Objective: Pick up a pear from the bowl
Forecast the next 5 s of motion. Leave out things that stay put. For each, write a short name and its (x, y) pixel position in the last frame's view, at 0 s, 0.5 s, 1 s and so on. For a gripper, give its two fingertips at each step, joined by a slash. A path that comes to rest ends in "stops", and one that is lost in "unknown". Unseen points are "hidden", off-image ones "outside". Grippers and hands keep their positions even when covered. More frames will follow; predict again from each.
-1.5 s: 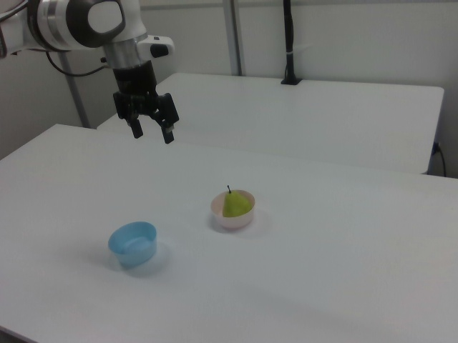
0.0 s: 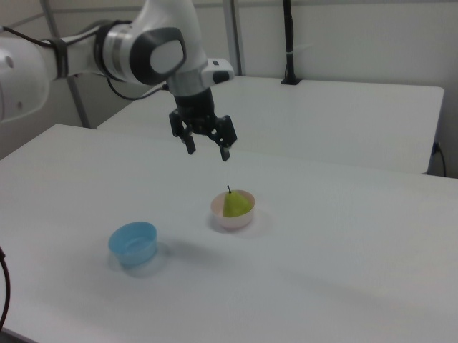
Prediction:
green pear: (235, 206) (235, 206) (235, 206) (235, 206) (235, 206) (234, 203) (233, 196) (231, 189) (254, 195) (273, 201) (284, 210)
gripper: (226, 159)/(195, 153) (243, 176)/(213, 170) (250, 193)/(223, 188) (248, 199)/(222, 194) (246, 205)/(221, 201) (247, 209)/(224, 205) (245, 208)/(226, 205) (242, 190)/(222, 187) (254, 185)/(234, 181) (287, 203)/(267, 199) (300, 215)/(280, 211)

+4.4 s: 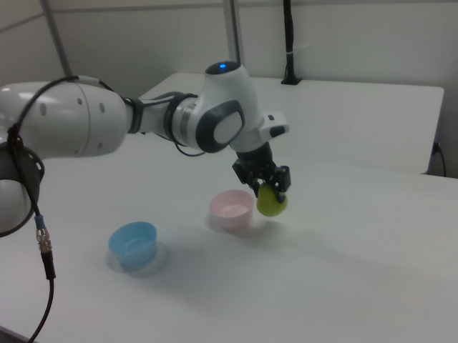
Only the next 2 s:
green pear: (271, 199) (282, 209) (292, 217) stops
gripper: (282, 201)/(261, 196) (299, 213)/(279, 208) (302, 216)/(278, 211) (289, 186)/(258, 181) (229, 160)/(200, 155)

